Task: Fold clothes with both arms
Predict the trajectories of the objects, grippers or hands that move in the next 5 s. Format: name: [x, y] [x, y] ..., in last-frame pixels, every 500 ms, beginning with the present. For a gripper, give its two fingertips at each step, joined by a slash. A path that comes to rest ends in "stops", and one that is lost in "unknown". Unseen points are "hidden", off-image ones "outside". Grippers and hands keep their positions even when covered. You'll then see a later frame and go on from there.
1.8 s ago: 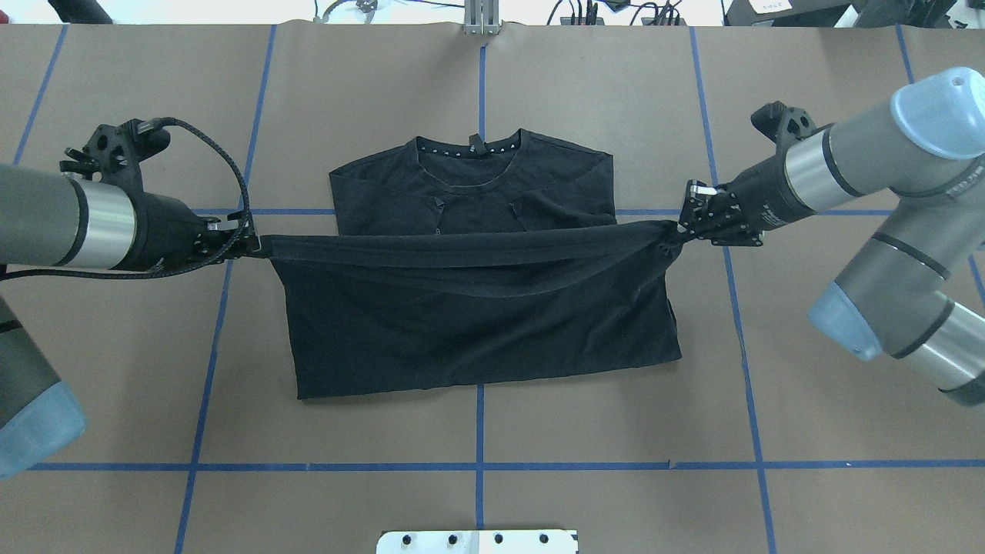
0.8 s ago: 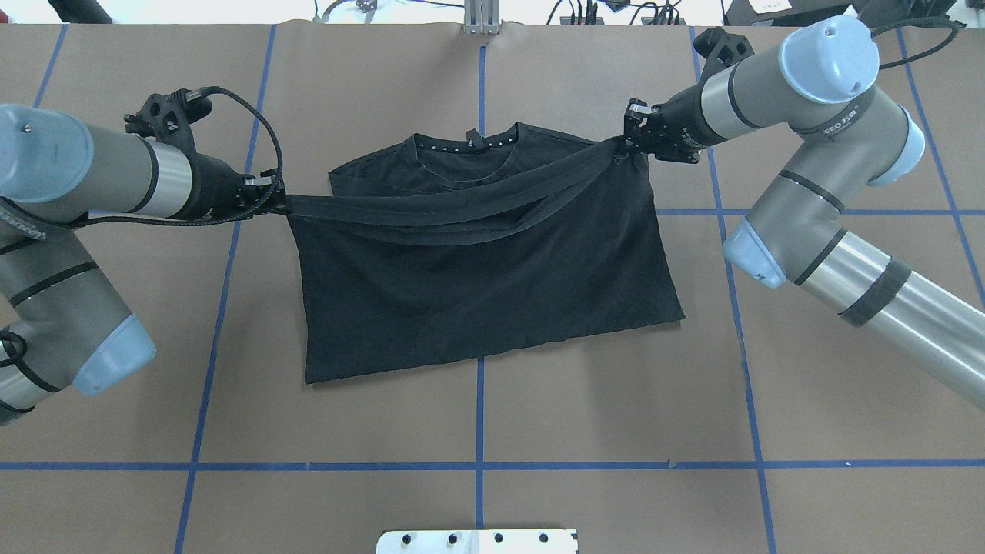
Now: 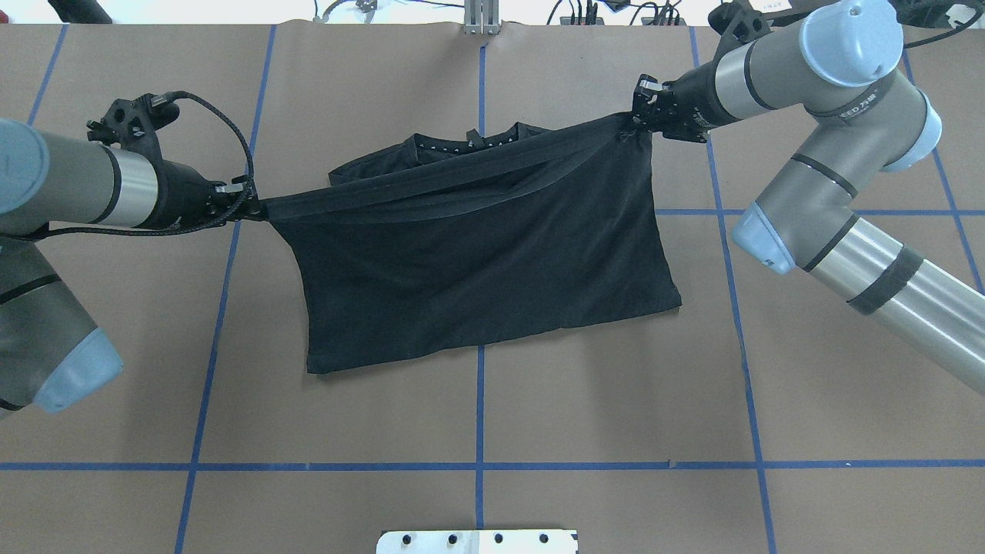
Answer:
black T-shirt: [480, 242] [482, 236] [483, 231] [480, 224] [477, 217] [476, 214] [476, 214] [478, 219] stops
robot's left gripper: [266, 212]/[266, 212] [281, 203]/[281, 203] [287, 186]/[287, 186] [283, 164]/[283, 163] [284, 148]/[285, 148] [279, 140]/[279, 140] [291, 131]/[291, 131] [293, 131]/[300, 127] [271, 139]/[317, 114] [276, 134]/[324, 105] [275, 132]/[323, 103]
robot's right gripper: [629, 125]/[631, 126] [621, 110]/[623, 111] [617, 105]/[619, 107] [617, 106]/[619, 107] [617, 99]/[618, 101] [618, 100]/[619, 101] [610, 95]/[612, 96] [605, 94]/[610, 97] [603, 98]/[638, 117] [642, 150]/[687, 173] [632, 226]/[677, 244]

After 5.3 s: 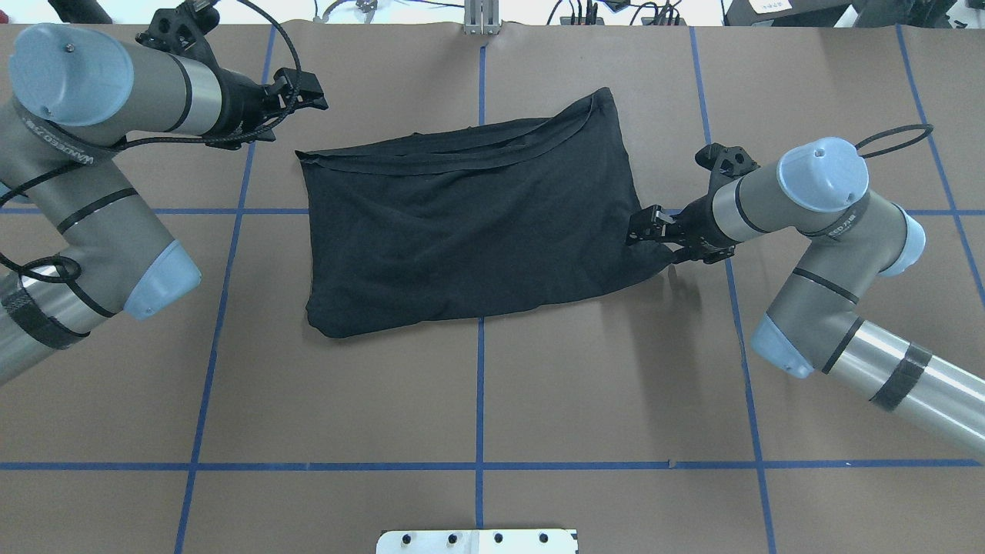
black T-shirt: [480, 222] [486, 226] [499, 236] [528, 294] [519, 334] [533, 357] stops
robot's left gripper: [275, 132]/[323, 103] [275, 132]/[323, 104] [274, 132]/[322, 103] [270, 134]/[318, 105] [272, 141]/[320, 110] [293, 181]/[342, 154] [320, 257]/[369, 235] [320, 285]/[368, 265] [324, 286]/[369, 268] [334, 291]/[374, 275] [353, 295]/[369, 289]
robot's right gripper: [629, 240]/[673, 258] [641, 252]/[651, 255] [659, 264]/[661, 265] [678, 385]/[680, 386] [615, 478]/[619, 479] [564, 425]/[606, 445] [564, 296]/[610, 327] [568, 259]/[612, 290] [569, 253]/[612, 285] [572, 249]/[615, 281] [574, 244]/[617, 276]

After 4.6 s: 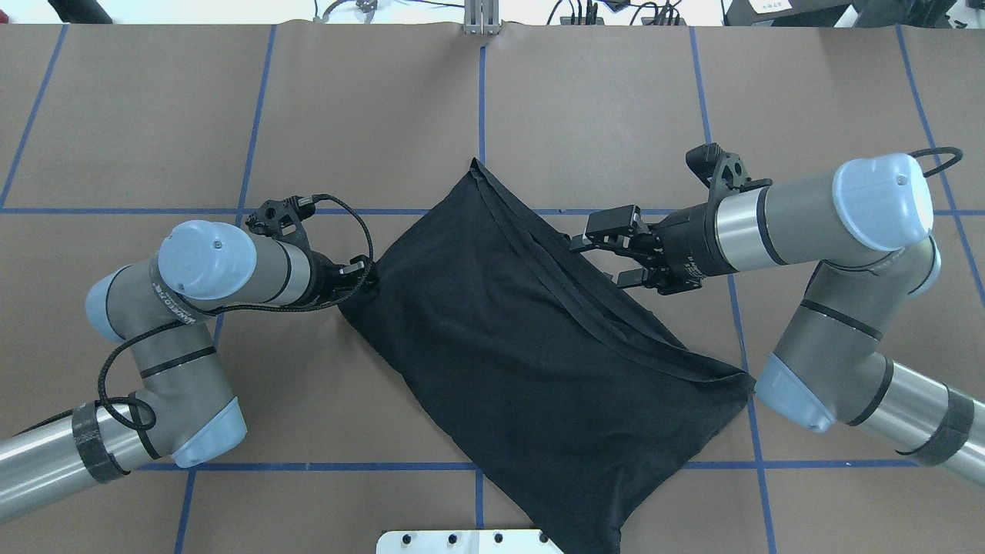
black T-shirt: [534, 359] [535, 359] [522, 349] [484, 318] [470, 290] [466, 264] [460, 256] stops
robot's left gripper: [340, 295]/[376, 281] [355, 295]/[366, 291] [343, 269]/[345, 269] [323, 199]/[324, 198] [355, 137]/[356, 137] [370, 100]/[371, 99] [370, 89]/[371, 89] [353, 84]/[381, 66] [318, 72]/[363, 50] [301, 94]/[346, 73] [299, 98]/[343, 77]
robot's right gripper: [573, 247]/[616, 279] [574, 243]/[617, 276] [575, 242]/[618, 275] [577, 240]/[619, 273] [579, 240]/[622, 274] [583, 238]/[626, 271] [585, 233]/[627, 266] [588, 226]/[630, 259] [585, 224]/[632, 246] [559, 249]/[612, 256] [538, 273]/[587, 265]

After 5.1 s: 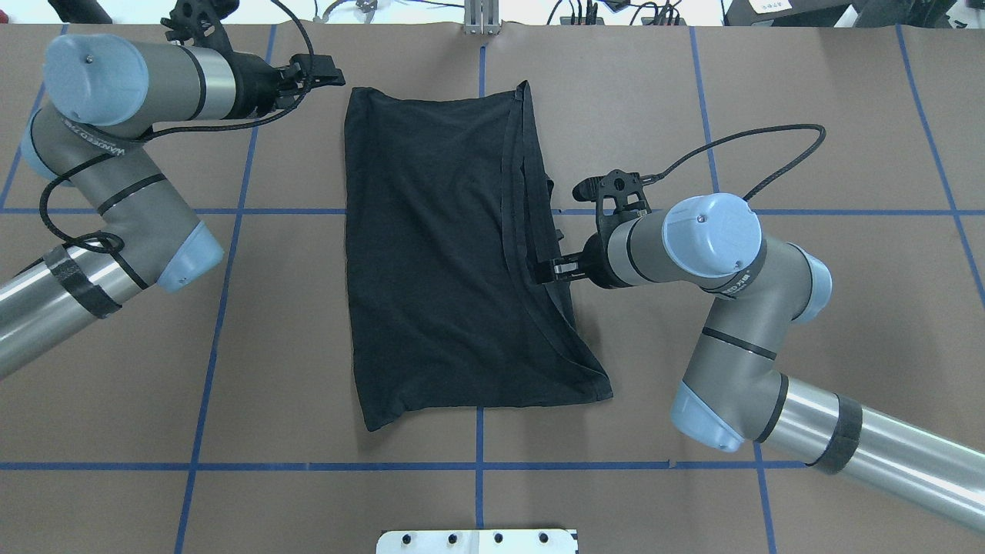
black T-shirt: [459, 257] [459, 257] [459, 257] [459, 257] [459, 257] [459, 257] [460, 257] [465, 259] [475, 264] [485, 268] [485, 268]
robot's right gripper: [540, 274]/[587, 266] [554, 281]/[574, 276] [547, 303]/[565, 298] [551, 315]/[565, 311] [558, 316]/[564, 314] [557, 320]/[565, 317] [564, 322]/[565, 322] [578, 326]/[579, 325] [610, 338]/[611, 338] [600, 331]/[625, 324] [567, 307]/[617, 294]

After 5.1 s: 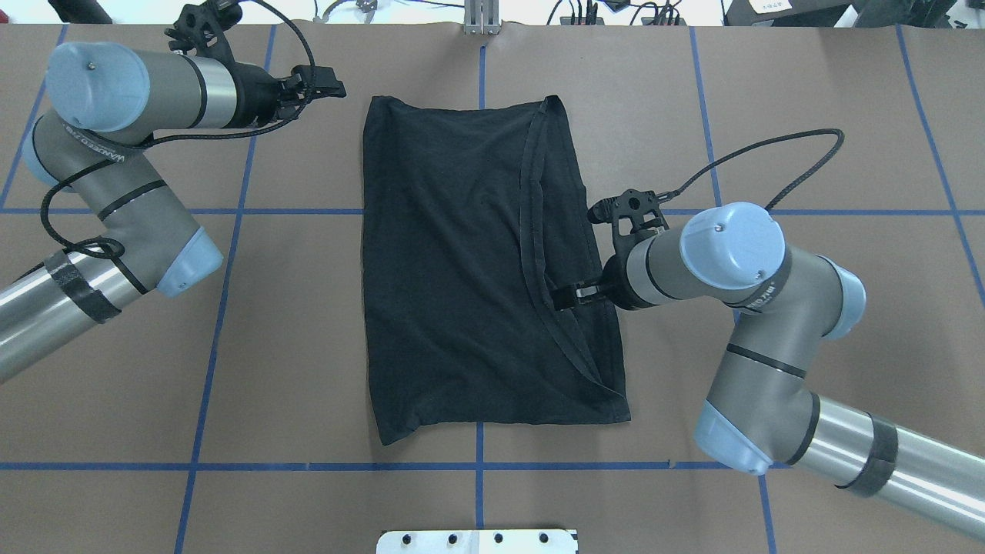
robot's right gripper: [561, 302]/[612, 289] [524, 256]/[576, 241] [511, 232]/[551, 218] [513, 233]/[551, 217] [524, 243]/[564, 226] [533, 249]/[573, 231] [517, 245]/[561, 226] [517, 252]/[561, 233] [521, 255]/[565, 235] [530, 251]/[572, 231] [545, 249]/[580, 233]

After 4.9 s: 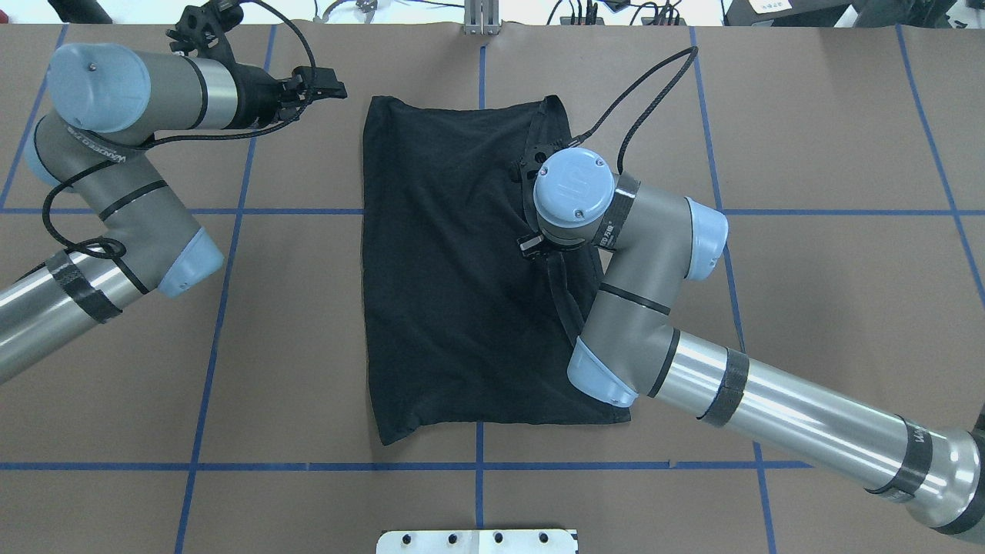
robot's left gripper: [300, 112]/[344, 91] [300, 113]/[344, 92] [300, 115]/[344, 94] [301, 114]/[345, 94] [302, 114]/[346, 94] [302, 114]/[346, 94] [303, 114]/[347, 93] [303, 113]/[347, 93] [304, 115]/[348, 95] [309, 118]/[353, 98] [316, 128]/[360, 108]
robot's right gripper: [544, 249]/[580, 233] [546, 247]/[573, 234] [555, 240]/[558, 239] [560, 238]/[561, 237] [589, 243]/[590, 242] [596, 245]/[600, 243] [572, 247]/[609, 232] [569, 275]/[621, 253] [571, 307]/[621, 284] [588, 319]/[637, 296] [615, 329]/[665, 306]

